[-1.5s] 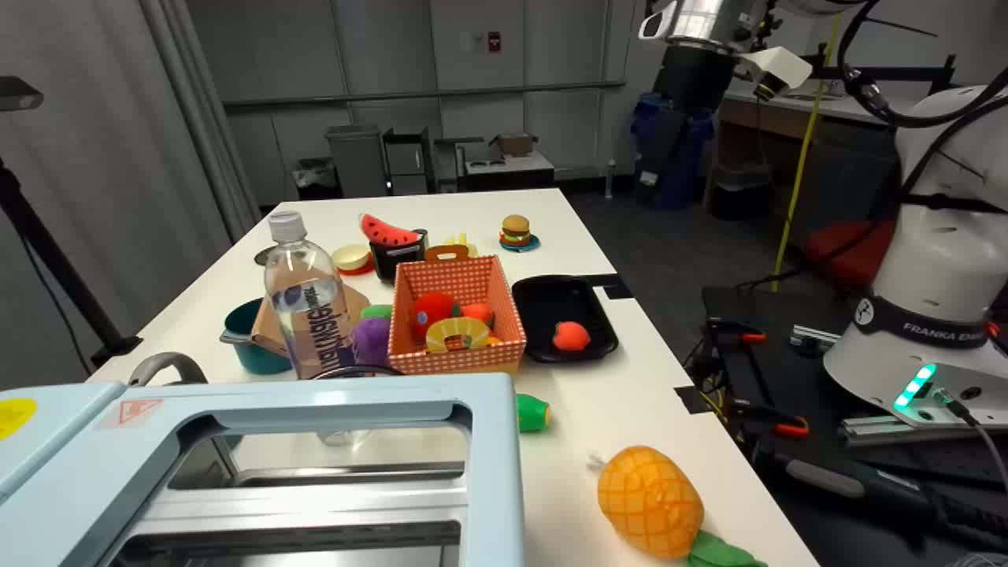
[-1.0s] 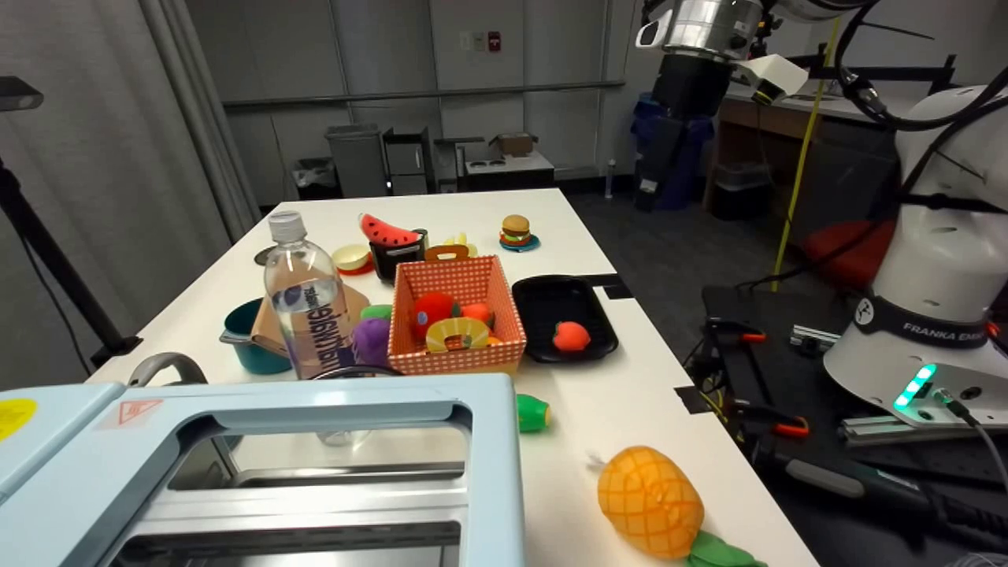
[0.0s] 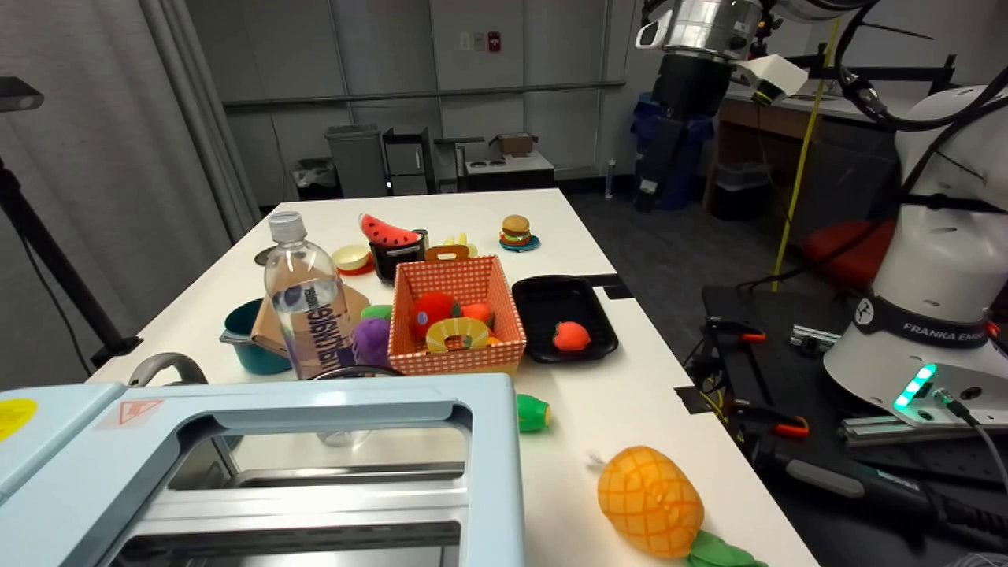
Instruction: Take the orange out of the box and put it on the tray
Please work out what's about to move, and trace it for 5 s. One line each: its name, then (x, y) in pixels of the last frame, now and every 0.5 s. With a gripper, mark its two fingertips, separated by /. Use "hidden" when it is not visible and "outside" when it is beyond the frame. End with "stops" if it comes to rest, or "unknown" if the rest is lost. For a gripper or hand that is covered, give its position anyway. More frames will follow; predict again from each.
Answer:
black robot gripper: (643, 209)/(647, 192) (640, 208)/(645, 191) (638, 206)/(643, 189) (649, 213)/(650, 195) (659, 219)/(658, 200) (663, 225)/(661, 206) (642, 234)/(641, 214) (620, 244)/(620, 222) (599, 238)/(600, 217) (522, 264)/(535, 239) (481, 291)/(495, 257)

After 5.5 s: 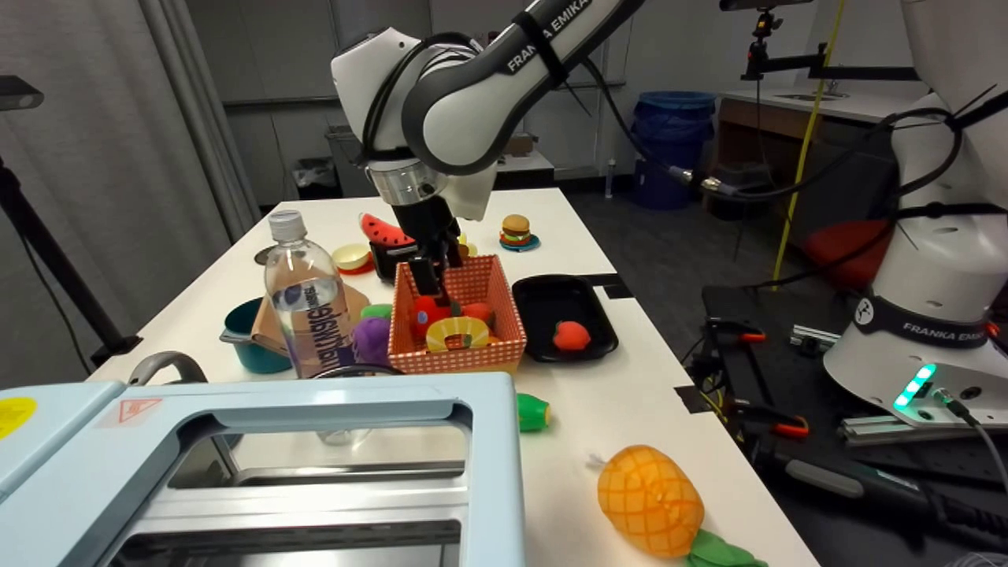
red plush round fruit: (435, 317) (435, 317) hidden (422, 294) (421, 290) (418, 278) (406, 240) (445, 204) (501, 189) (539, 193) (554, 210)
yellow pineapple ring toy: (457, 335) (455, 318) (453, 288) (464, 311) stops
small red-orange toy fruit: (476, 317) (476, 317) hidden (474, 298) stops
black robot gripper: (443, 307)/(457, 268) (435, 312)/(451, 274) (436, 328)/(453, 292) (431, 328)/(451, 298) (431, 322)/(448, 301) (429, 311)/(444, 289) (416, 276)/(434, 252) (456, 240)/(470, 220) (514, 224)/(523, 206) (554, 228)/(560, 209) (569, 228)/(574, 210)

